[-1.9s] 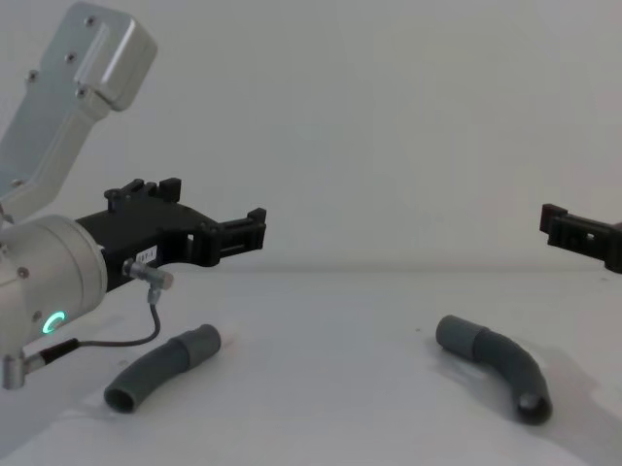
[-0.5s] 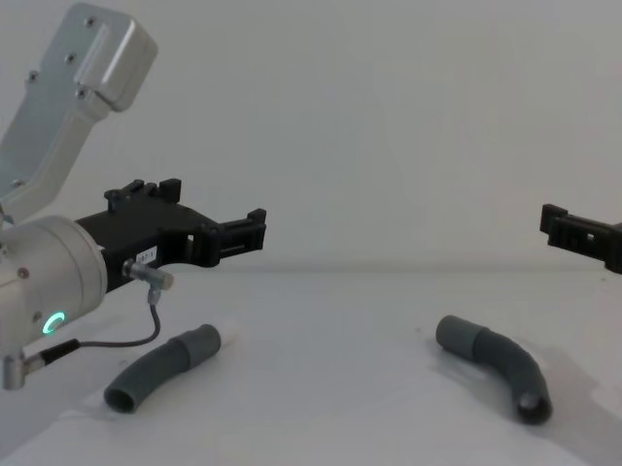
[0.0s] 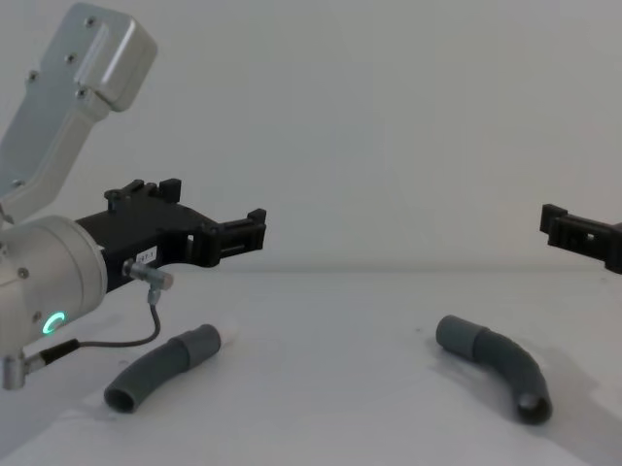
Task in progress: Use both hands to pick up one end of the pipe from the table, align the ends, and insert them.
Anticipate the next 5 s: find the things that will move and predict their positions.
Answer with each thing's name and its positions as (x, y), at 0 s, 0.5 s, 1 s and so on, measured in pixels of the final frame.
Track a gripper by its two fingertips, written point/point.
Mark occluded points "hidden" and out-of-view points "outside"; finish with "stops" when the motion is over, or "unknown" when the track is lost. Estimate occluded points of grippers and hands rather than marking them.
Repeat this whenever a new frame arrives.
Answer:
robot's left gripper: (180, 185)/(262, 218) (180, 185)/(261, 218) (170, 206)/(249, 236) (163, 234)/(235, 271) (162, 253)/(228, 293) (144, 284)/(210, 321) (135, 295)/(200, 330) (138, 301)/(201, 336) (144, 313)/(206, 347) (146, 320)/(209, 352) (159, 327)/(200, 348)

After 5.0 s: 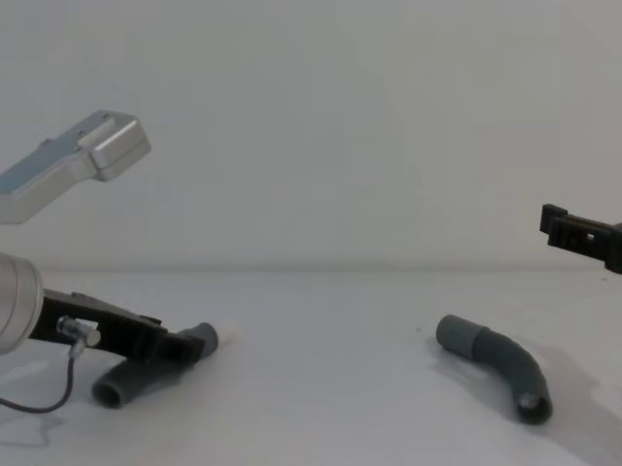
gray hose with white connector: (161, 360) (155, 356) (155, 356) (155, 356) (155, 356) (155, 356) (155, 356) (155, 356) (157, 352) (162, 342) (166, 332)
gray hose with socket end: (502, 357) (502, 357) (502, 357) (502, 357) (502, 357) (502, 357) (502, 357) (502, 357) (502, 354) (503, 345) (503, 337)
robot's left gripper: (159, 327)/(200, 348) (167, 332)/(189, 343) (167, 332)/(189, 343) (167, 333)/(189, 344) (167, 333)/(189, 344) (167, 333)/(189, 344) (167, 333)/(189, 344) (167, 332)/(189, 344) (167, 332)/(189, 344) (167, 333)/(189, 344) (177, 307)/(199, 319)
robot's right gripper: (548, 207)/outside (548, 207)/outside (547, 207)/outside (512, 246)/(597, 226) (474, 302)/(554, 279) (463, 334)/(542, 311) (461, 350)/(540, 327) (462, 358)/(539, 336) (477, 356)/(523, 343) (494, 352)/(510, 347) (490, 330)/(505, 326)

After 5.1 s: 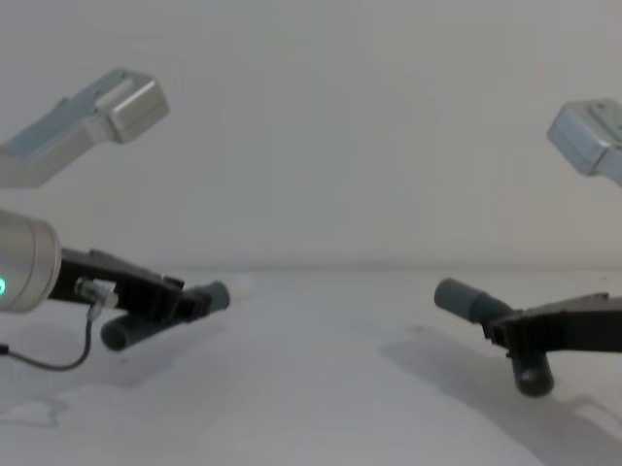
gray hose with white connector: (173, 314) (196, 273) (215, 268) (226, 271) (237, 273) (245, 284) (243, 286) (240, 287) (242, 286) (253, 283) (263, 280)
gray hose with socket end: (502, 323) (493, 280) (483, 267) (478, 276) (473, 284) (478, 295) (480, 301) (479, 300) (475, 296) (473, 292) (471, 288)
robot's left gripper: (180, 299)/(202, 311) (208, 245)/(228, 260) (229, 241)/(246, 259) (240, 240)/(254, 259) (253, 246)/(265, 267) (263, 258)/(273, 280) (262, 260)/(271, 283) (258, 262)/(267, 285) (258, 261)/(267, 282) (266, 258)/(275, 278) (280, 254)/(289, 274)
robot's right gripper: (489, 324)/(504, 320) (478, 274)/(491, 267) (466, 258)/(477, 249) (456, 264)/(463, 252) (456, 284)/(459, 269) (463, 296)/(464, 280) (464, 305)/(466, 288) (465, 304)/(466, 289) (460, 298)/(462, 283) (459, 294)/(461, 279) (457, 291)/(460, 277)

